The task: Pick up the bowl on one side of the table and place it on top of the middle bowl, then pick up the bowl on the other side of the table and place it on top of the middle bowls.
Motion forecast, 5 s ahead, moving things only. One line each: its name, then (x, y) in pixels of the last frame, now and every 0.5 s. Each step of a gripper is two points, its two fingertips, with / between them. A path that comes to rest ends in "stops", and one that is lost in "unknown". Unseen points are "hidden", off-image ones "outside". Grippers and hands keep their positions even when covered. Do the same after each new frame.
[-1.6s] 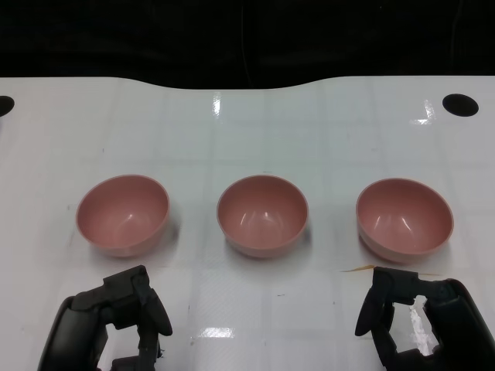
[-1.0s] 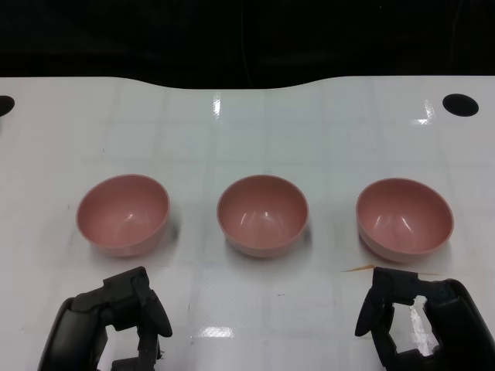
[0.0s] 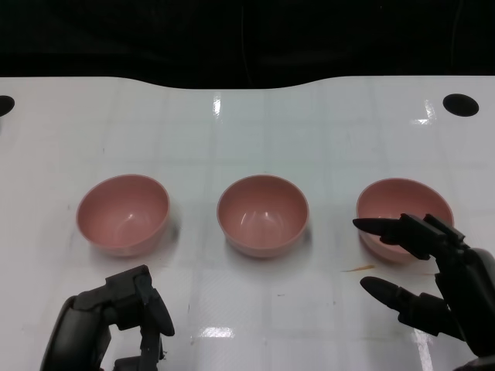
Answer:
pink bowl: (405, 220) (405, 220) (405, 220) (404, 219) (399, 210) (388, 188) (345, 169) (290, 167) (265, 190) (268, 214) (262, 209)
left gripper: (152, 318)/(172, 335) (156, 319)/(176, 337) (158, 319)/(178, 339) (158, 319)/(179, 339) (158, 319)/(179, 338) (158, 318)/(179, 336) (159, 316)/(179, 335) (161, 316)/(181, 335) stops
right gripper: (360, 281)/(353, 222) (373, 277)/(362, 207) (380, 277)/(366, 203) (381, 277)/(367, 221) (378, 261)/(369, 231) (366, 238)/(359, 217) (328, 227)/(326, 207) (280, 227)/(277, 201) (264, 243)/(257, 217) (268, 257)/(258, 230) (250, 260)/(223, 211)

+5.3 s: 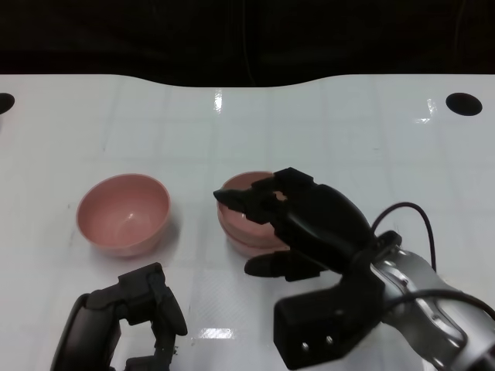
pink bowl: (123, 215) (123, 215) (123, 215) (123, 215) (123, 215) (123, 215) (123, 215) (122, 215) (114, 208) (153, 189) (183, 177)
left gripper: (165, 317)/(185, 335) (164, 316)/(183, 335) (159, 314)/(178, 332) (159, 301)/(181, 308) (182, 308)/(188, 239) (143, 298)/(155, 204) (130, 279)/(144, 196) (124, 273)/(142, 216) (114, 250)/(126, 228) (130, 225)/(136, 217) (144, 207)/(147, 205)
right gripper: (244, 268)/(213, 194) (282, 281)/(254, 197) (320, 294)/(295, 255) (380, 301)/(357, 318) (381, 306)/(362, 325) (377, 307)/(358, 325) stops

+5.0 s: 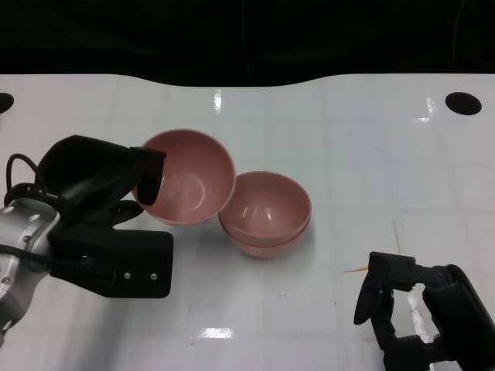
pink bowl: (183, 177) (204, 140) (239, 141) (252, 173) (258, 191) (263, 197) stops
left gripper: (144, 207)/(147, 205) (160, 168)/(164, 166) (197, 171)/(201, 170) (212, 202)/(217, 199) (219, 223)/(225, 220) (227, 224)/(250, 185) (229, 230)/(256, 160) (217, 250)/(232, 161) (196, 271)/(205, 195) (177, 296)/(182, 253) (166, 328)/(162, 298)

